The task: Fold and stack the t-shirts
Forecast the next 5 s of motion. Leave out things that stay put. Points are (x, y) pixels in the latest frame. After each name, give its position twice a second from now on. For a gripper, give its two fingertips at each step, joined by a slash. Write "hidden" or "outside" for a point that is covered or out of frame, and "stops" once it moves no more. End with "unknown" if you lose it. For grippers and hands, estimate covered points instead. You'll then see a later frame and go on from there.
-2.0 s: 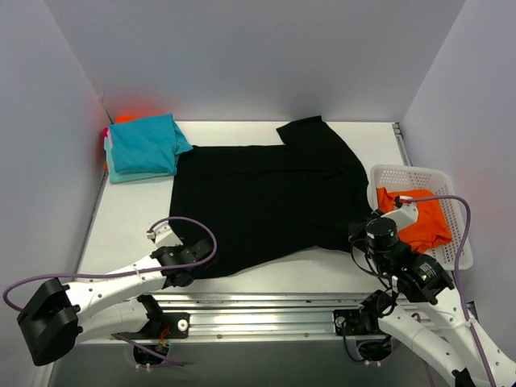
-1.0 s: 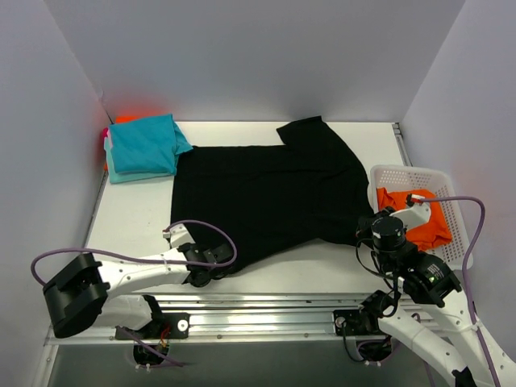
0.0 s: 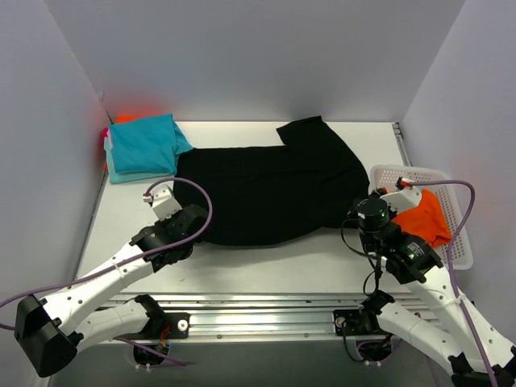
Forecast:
left gripper: (205, 227)/(202, 231) (200, 195)/(197, 198) (196, 170)/(185, 177) (194, 160)/(175, 175) (198, 169)/(179, 184) (198, 168)/(178, 184) (198, 168)/(178, 184) (199, 169)/(180, 184) (201, 170)/(181, 185) (201, 170)/(181, 185) (208, 158)/(188, 170)
right gripper: (352, 210)/(354, 214) (331, 168)/(334, 172) (321, 151)/(330, 149) (322, 161)/(337, 153) (325, 179)/(337, 172) (324, 179)/(332, 175) (322, 173)/(326, 170) (319, 164)/(323, 162) (323, 152)/(327, 149) (331, 152)/(336, 148) (324, 126)/(339, 116)

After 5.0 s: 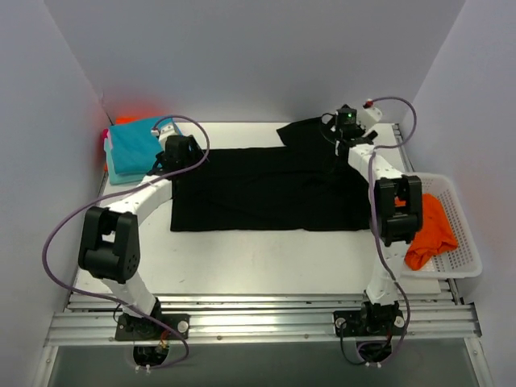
black t-shirt: (273, 185) (273, 185) (273, 186) (272, 189) (272, 198) stops
left gripper: (207, 159)/(188, 171) (218, 144)/(198, 153) (212, 157)/(193, 167) (209, 164)/(190, 175) (208, 159)/(189, 171) (205, 156)/(186, 170) (199, 155)/(180, 169) (198, 156)/(179, 169) (197, 162)/(180, 173) stops
right gripper: (325, 127)/(339, 116) (311, 123)/(325, 110) (313, 135)/(326, 122) (312, 141)/(326, 126) (308, 138)/(323, 117) (312, 137)/(328, 116) (324, 137)/(338, 119) (322, 140)/(332, 128) (323, 142)/(327, 137) stops

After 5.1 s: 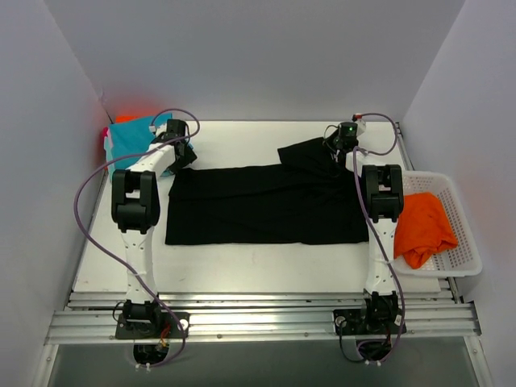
left gripper: (194, 159)/(181, 170) (191, 166)/(187, 169) (193, 168)/(189, 172) (190, 155)/(178, 165) (197, 160)/(181, 170) (197, 163)/(184, 172) (195, 167)/(190, 171) (194, 160)/(190, 163) (193, 151)/(190, 154) (185, 157)/(182, 160) (184, 195)/(181, 198)
right gripper: (327, 142)/(330, 139) (326, 143)/(329, 139) (327, 145)/(330, 142) (328, 134)/(331, 131) (327, 135)/(330, 131) (328, 135)/(331, 132) (329, 135)/(332, 132) (331, 129)/(335, 126) (334, 123)/(337, 119) (342, 126)/(345, 123) (360, 170)/(364, 166)

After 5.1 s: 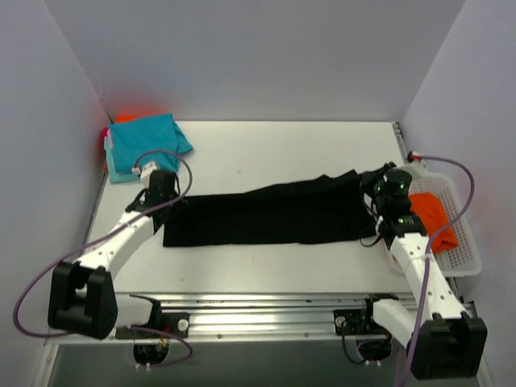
left gripper: (184, 202)/(181, 205) (194, 195)/(176, 210) (203, 183)/(184, 198) (201, 180)/(183, 195) (203, 180)/(184, 195) (203, 180)/(184, 195) (202, 180)/(183, 195) (201, 180)/(182, 195) (200, 180)/(182, 195) stops
right gripper: (363, 177)/(367, 174) (350, 180)/(371, 161) (308, 175)/(325, 152) (304, 177)/(320, 154) (311, 175)/(328, 151) (312, 182)/(324, 165) (312, 187)/(321, 177) (311, 186)/(318, 181) (307, 185)/(312, 182) stops

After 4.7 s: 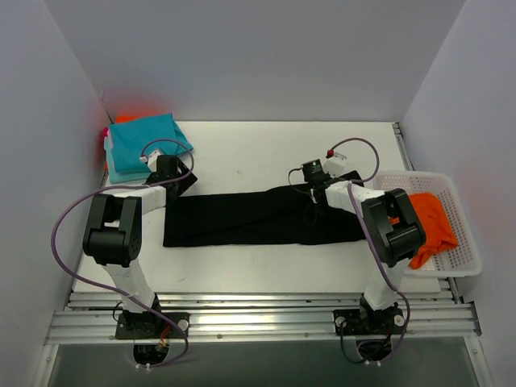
right gripper: (306, 189)/(310, 185) (306, 186)/(310, 183) (306, 187)/(310, 184) (306, 188)/(310, 185) (310, 188)/(314, 185) (318, 186)/(322, 183) (318, 188)/(322, 185) (317, 189)/(321, 186) (316, 193)/(320, 189) (306, 211)/(313, 202) (291, 226)/(304, 209)

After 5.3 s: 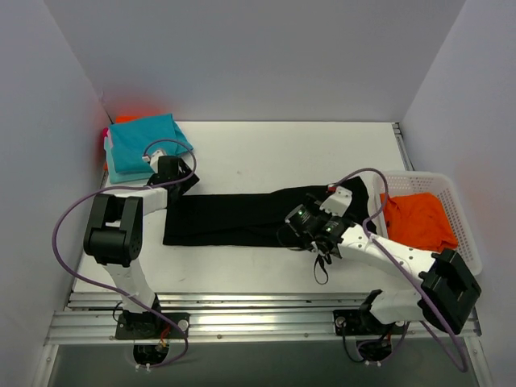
black t-shirt: (274, 218) (258, 210) (224, 192) (227, 189) (260, 194) (289, 205) (287, 205) (276, 204) (264, 203) (269, 204) (274, 205)
left gripper: (198, 179)/(181, 194) (200, 181)/(183, 195) (197, 181)/(182, 195) (214, 188)/(208, 195) (267, 204)/(262, 210) (281, 203)/(272, 212) (258, 175)/(245, 191) (248, 172)/(237, 186) (238, 169)/(229, 181) (242, 194)/(235, 209) (247, 221)/(243, 240)
right gripper: (295, 216)/(310, 198) (293, 182)/(302, 170) (255, 139)/(261, 132) (274, 149)/(286, 133) (310, 183)/(331, 159) (301, 212)/(317, 189) (290, 218)/(300, 203) (271, 218)/(279, 204) (251, 218)/(259, 205) (261, 236)/(269, 220) (272, 256)/(283, 236)

